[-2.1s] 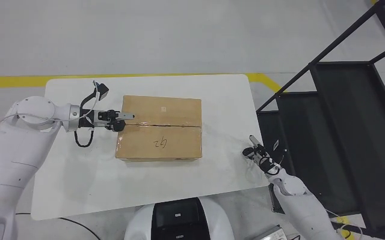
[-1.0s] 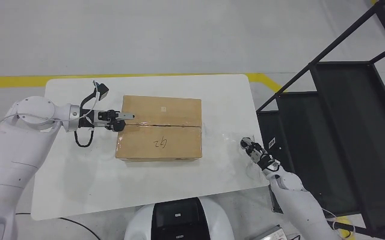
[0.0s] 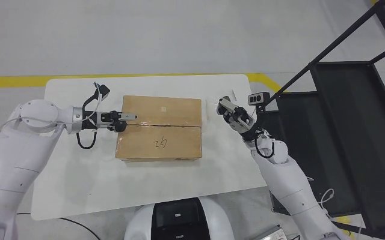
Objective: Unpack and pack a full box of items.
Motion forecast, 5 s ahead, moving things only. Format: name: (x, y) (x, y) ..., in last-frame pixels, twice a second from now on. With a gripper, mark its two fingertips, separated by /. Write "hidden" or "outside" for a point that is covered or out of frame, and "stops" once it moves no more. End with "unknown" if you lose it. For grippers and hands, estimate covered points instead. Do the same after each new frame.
brown cardboard box: (159, 129) (159, 129) (161, 129) (169, 130) (167, 132) (160, 133) stops
clear packing tape strip: (214, 108) (200, 106) (189, 104) (190, 103) (189, 104) (189, 106) (189, 106) (189, 106) (206, 108) (228, 109) (237, 115)
robot's left gripper: (124, 126)/(136, 116) (117, 119)/(125, 104) (122, 122)/(129, 103) (142, 126)/(152, 109) (131, 124)/(141, 108) (116, 127)/(128, 115) (108, 132)/(124, 124) (107, 133)/(125, 125) (107, 133)/(126, 125) (109, 132)/(128, 124) (110, 128)/(127, 119)
robot's right gripper: (220, 99)/(220, 99) (182, 99)/(182, 99) (182, 97)/(182, 97) (182, 97)/(182, 97) (182, 97)/(182, 97) (182, 97)/(182, 97) (182, 97)/(182, 97) (182, 97)/(182, 97) (207, 99)/(207, 99) (239, 105)/(239, 105) (252, 111)/(252, 111)

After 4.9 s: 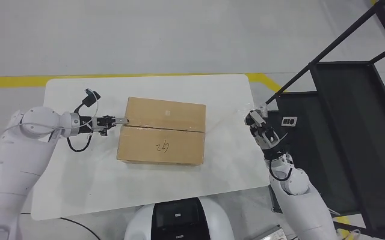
clear packing tape strip: (236, 115) (238, 117) (239, 118) (228, 114) (223, 112) (214, 110) (192, 114) (173, 118) (168, 120) (164, 122) (163, 121)
robot's right gripper: (251, 110)/(251, 110) (260, 115)/(260, 115) (259, 116)/(259, 116) (237, 107)/(237, 107) (232, 107)/(232, 107) (219, 105)/(219, 105) (183, 108)/(182, 108) (159, 121)/(159, 122) (151, 129)/(151, 129) stops

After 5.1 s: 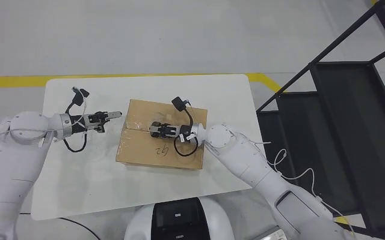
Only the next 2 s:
robot's left gripper: (107, 125)/(121, 113) (98, 124)/(107, 106) (98, 124)/(106, 107) (94, 126)/(102, 107) (93, 127)/(100, 108)
robot's right gripper: (149, 129)/(149, 129) (142, 127)/(152, 128) (129, 124)/(145, 124) (113, 124)/(130, 125) (107, 126)/(126, 127)

